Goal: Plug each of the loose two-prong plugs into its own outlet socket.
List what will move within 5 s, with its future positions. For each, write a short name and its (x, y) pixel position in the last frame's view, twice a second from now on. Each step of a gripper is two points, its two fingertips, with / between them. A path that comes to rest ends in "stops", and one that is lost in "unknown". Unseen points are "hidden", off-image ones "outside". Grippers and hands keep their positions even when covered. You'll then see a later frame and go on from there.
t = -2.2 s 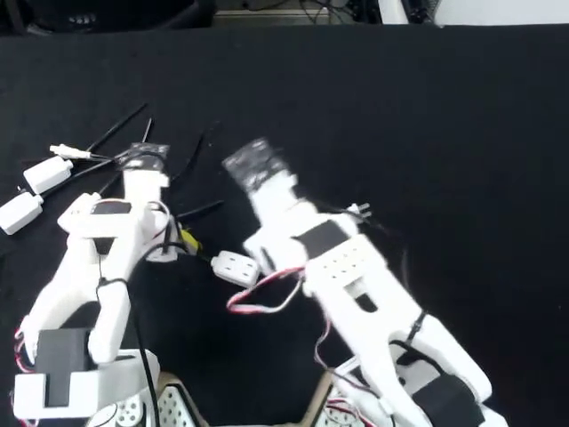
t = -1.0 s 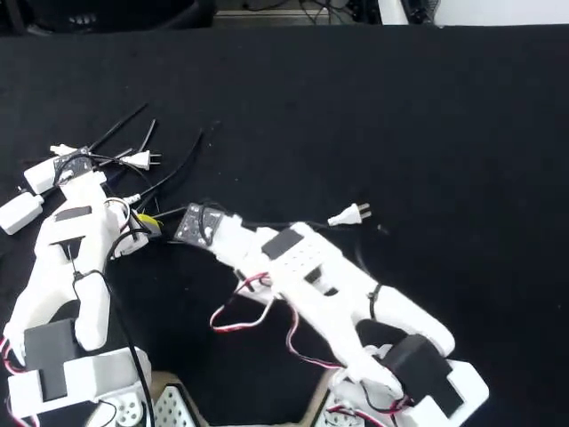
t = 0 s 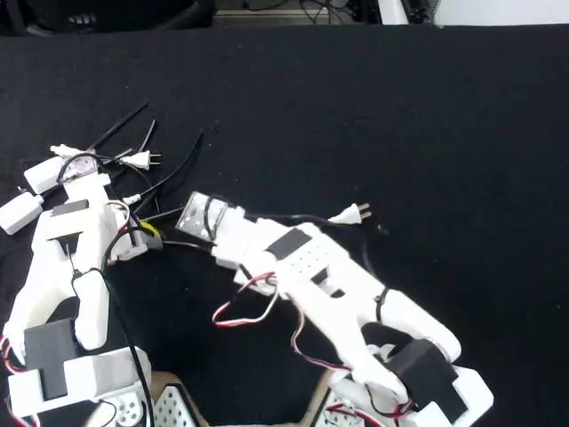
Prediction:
white two-prong plug with black cord: (349, 216) hidden hidden (349, 216) (349, 216) hidden hidden hidden hidden (343, 188) hidden
left gripper: (163, 236)/(108, 235) (154, 227)/(100, 229) (187, 234)/(129, 231) (190, 229)/(132, 228) (190, 229)/(131, 228) (188, 229)/(130, 228) (183, 230)/(125, 230) stops
right gripper: (236, 268)/(247, 240) (267, 248)/(288, 227) (325, 218)/(356, 210) (332, 220)/(361, 213) (340, 216)/(358, 214) (348, 204)/(362, 206) (346, 199)/(360, 194) (337, 195)/(352, 191) (337, 193)/(352, 188) (343, 209)/(356, 200) (347, 242)/(359, 230)

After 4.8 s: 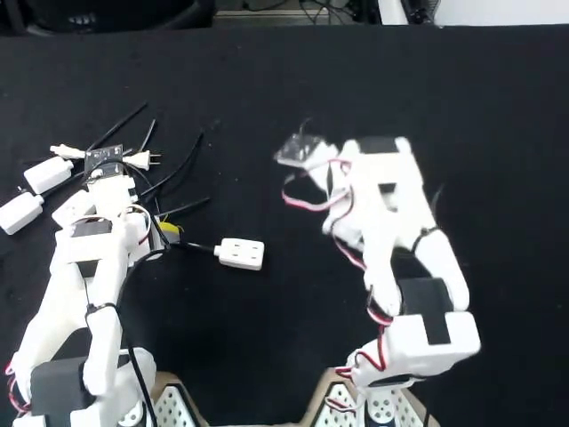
left gripper: (181, 230)/(124, 230) (181, 230)/(124, 230) (181, 230)/(124, 230) (181, 230)/(124, 230) (181, 230)/(124, 230) (181, 230)/(124, 230) (181, 229)/(124, 230) (179, 228)/(121, 228) (187, 230)/(131, 229) (204, 236)/(149, 231) (207, 231)/(150, 228)
right gripper: (348, 240)/(359, 229) (347, 245)/(358, 233) (354, 248)/(365, 236) (353, 242)/(364, 230) (330, 243)/(341, 231) (317, 249)/(329, 238) (319, 242)/(331, 230) (289, 247)/(300, 235) (255, 257)/(265, 244) (235, 261)/(244, 247) (229, 255)/(239, 242)

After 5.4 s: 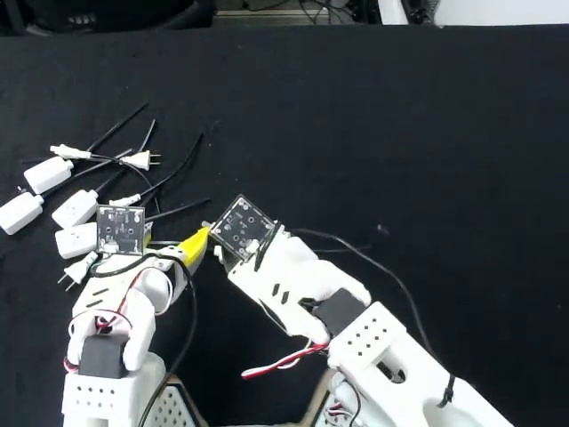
left gripper: (209, 227)/(151, 225) (208, 226)/(151, 225) (199, 218)/(143, 220) (200, 218)/(144, 220) (203, 218)/(147, 219) (195, 218)/(139, 220) (180, 218)/(124, 223) (164, 217)/(108, 226) (148, 213)/(92, 224) stops
right gripper: (225, 251)/(235, 238) (223, 253)/(233, 240) (216, 262)/(225, 249) (216, 261)/(225, 248) (218, 262)/(228, 250) (229, 259)/(240, 248) (244, 252)/(257, 243) (259, 245)/(274, 238) (254, 244)/(269, 238) (249, 250)/(264, 244) (250, 247)/(266, 243)

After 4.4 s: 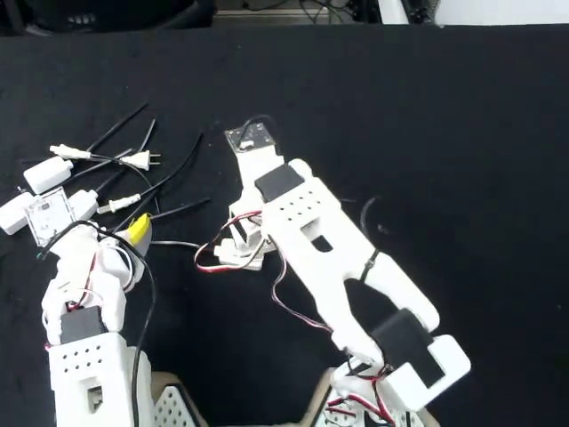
white outlet socket with black cord: (238, 254) (238, 254) (238, 254) (238, 254) (238, 254) (240, 255) (242, 255) (243, 254) (249, 255) stops
right gripper: (248, 251)/(263, 245) (251, 247)/(266, 243) (250, 248)/(265, 243) (248, 248)/(263, 244) (247, 249)/(262, 245) (249, 249)/(264, 248) (250, 250)/(265, 249) (251, 247)/(265, 244) (258, 244)/(271, 237) (262, 244)/(274, 234) (263, 248)/(272, 236)

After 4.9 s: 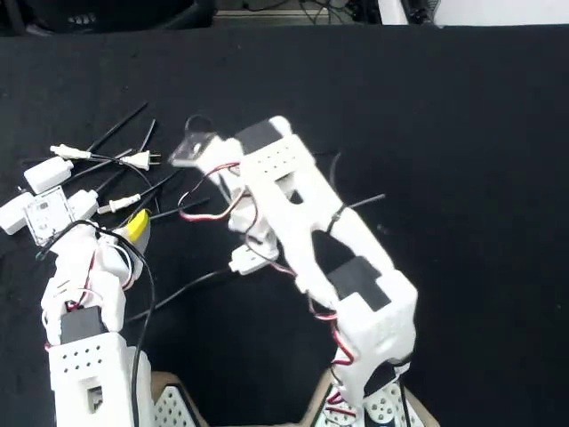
white outlet socket with black cord: (252, 255) (252, 255) (248, 250) (317, 166) (444, 144) (463, 148) (476, 148) (485, 151) hidden hidden (486, 152)
left gripper: (146, 209)/(91, 222) (113, 205)/(60, 225) (100, 204)/(48, 227) (100, 204)/(48, 227) (113, 204)/(59, 222) stops
right gripper: (262, 247)/(273, 236) (264, 249)/(269, 235) (260, 245)/(263, 230) (330, 180)/(340, 167) (453, 156)/(468, 150) (469, 154)/(484, 151) (482, 151)/(499, 151) (486, 144)/(512, 145) (439, 115)/(469, 117) (374, 139)/(404, 135) (319, 174)/(349, 165)

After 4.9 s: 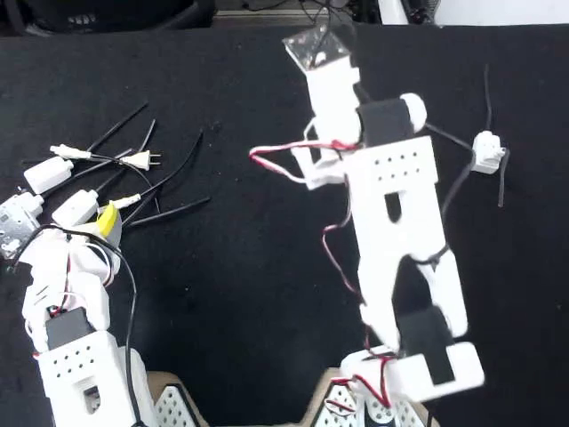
white outlet socket with black cord: hidden hidden hidden hidden hidden (78, 240) (76, 240) hidden hidden hidden (189, 270)
white two-prong plug with black cord: (121, 203) (121, 203) (121, 203) (121, 203) (121, 203) (121, 203) (119, 203) (108, 195) stops
left gripper: (113, 204)/(59, 222) (117, 204)/(63, 222) (122, 205)/(67, 222) (118, 204)/(64, 219) (119, 213)/(67, 222) (103, 230)/(59, 228) (99, 247)/(62, 228) (93, 240)/(65, 224) (117, 249)/(89, 232) (187, 269)/(160, 250) (194, 265)/(164, 250)
right gripper: (321, 169)/(350, 160) (313, 193)/(342, 184) (305, 216)/(333, 207) (299, 234)/(327, 225) (299, 234)/(327, 225) (299, 234)/(327, 225) (299, 234)/(327, 225) (300, 234)/(329, 225) (309, 232)/(338, 225) (329, 228)/(359, 225) (333, 227)/(364, 225)

